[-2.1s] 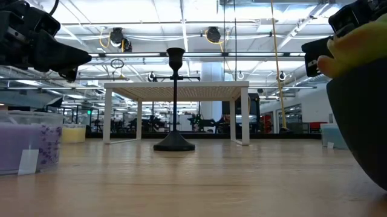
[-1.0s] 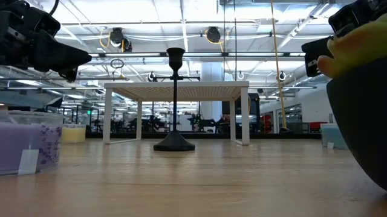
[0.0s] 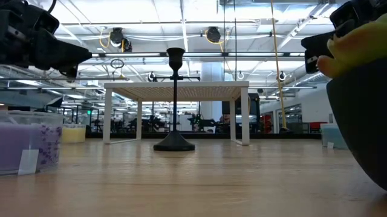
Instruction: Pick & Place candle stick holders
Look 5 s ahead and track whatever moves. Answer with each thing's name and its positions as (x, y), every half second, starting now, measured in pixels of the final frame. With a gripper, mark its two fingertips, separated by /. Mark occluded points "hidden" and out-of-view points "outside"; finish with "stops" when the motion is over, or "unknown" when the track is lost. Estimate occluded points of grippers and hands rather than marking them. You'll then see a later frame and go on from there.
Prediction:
white metal shelf riser: (177, 111) (177, 111) (177, 111) (177, 111) (175, 111) (166, 111) (157, 110) stops
robot's left gripper: (91, 54)/(87, 51) (92, 47)/(88, 44) (96, 46)/(93, 43) (104, 41)/(96, 32) (109, 51)/(102, 43) (109, 44)/(103, 36) stops
robot's right gripper: (306, 48)/(306, 48) (304, 25)/(303, 25) (290, 44)/(286, 47) (287, 35)/(280, 44) (246, 38)/(242, 46) (203, 62)/(200, 70) (203, 40)/(201, 47) (188, 53)/(189, 60) (182, 48)/(183, 63) (177, 52)/(179, 65) (172, 55)/(174, 65)

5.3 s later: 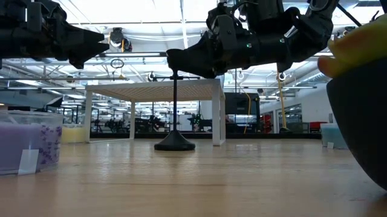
black candlestick holder: (175, 100) (188, 56) (196, 13) (175, 49) (174, 66) stops
robot's left gripper: (109, 46)/(104, 38) (109, 47)/(104, 39) (110, 48)/(104, 40) (110, 49)/(106, 41) (110, 50)/(106, 42) (110, 50)/(106, 42) (110, 55)/(106, 48) (110, 55)/(106, 47) (110, 44)/(106, 35) stops
robot's right gripper: (173, 59)/(174, 63) (186, 15)/(186, 22) outside (176, 25)/(178, 28) (174, 50)/(176, 52) (173, 50)/(178, 54) (197, 38)/(201, 44) outside/(267, 9) outside outside outside

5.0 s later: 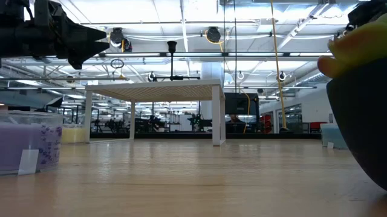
gold candlestick holder: hidden hidden hidden (331, 14) (272, 7) (224, 21) (207, 52) stops
robot's left gripper: (110, 44)/(106, 35) (110, 48)/(108, 38) (110, 48)/(108, 38) (110, 48)/(108, 38) (110, 47)/(108, 37) (110, 46)/(107, 36) (109, 46)/(104, 37) (89, 46)/(66, 37) (69, 55)/(38, 43) (9, 55)/outside outside
robot's right gripper: outside outside outside outside outside (202, 11)/(202, 12) (201, 52)/(201, 52) (201, 53)/(202, 54) (200, 53)/(203, 56) (200, 57)/(205, 62) (200, 57)/(205, 62)

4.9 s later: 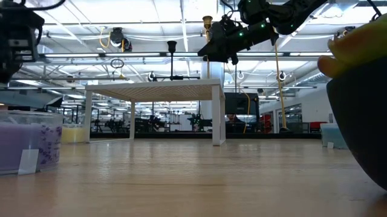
gold candlestick holder: hidden hidden hidden hidden hidden hidden hidden (104, 3) (128, 16) (137, 48) (141, 55)
robot's left gripper: outside outside outside outside outside outside outside outside (135, 9)/(135, 9) (144, 47)/(145, 47) (148, 58)/(149, 57)
robot's right gripper: (200, 56)/(205, 62) (200, 57)/(205, 62) (205, 54)/(210, 60) (224, 45)/(228, 54) (225, 37)/(227, 48) (225, 37)/(228, 48) (225, 37)/(228, 48) (223, 36)/(226, 46) (223, 37)/(226, 47) (222, 50)/(224, 58) (226, 59)/(227, 66)

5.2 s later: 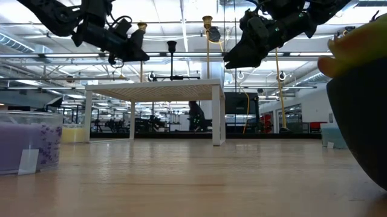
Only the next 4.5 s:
robot's left gripper: (148, 58)/(149, 57) (141, 53)/(146, 50) (121, 59)/(125, 53) (94, 80)/(95, 73) (77, 94)/(80, 87) (67, 113)/(74, 110) (62, 109)/(72, 106) (51, 124)/(63, 123) (61, 134)/(73, 132) (66, 141)/(78, 137)

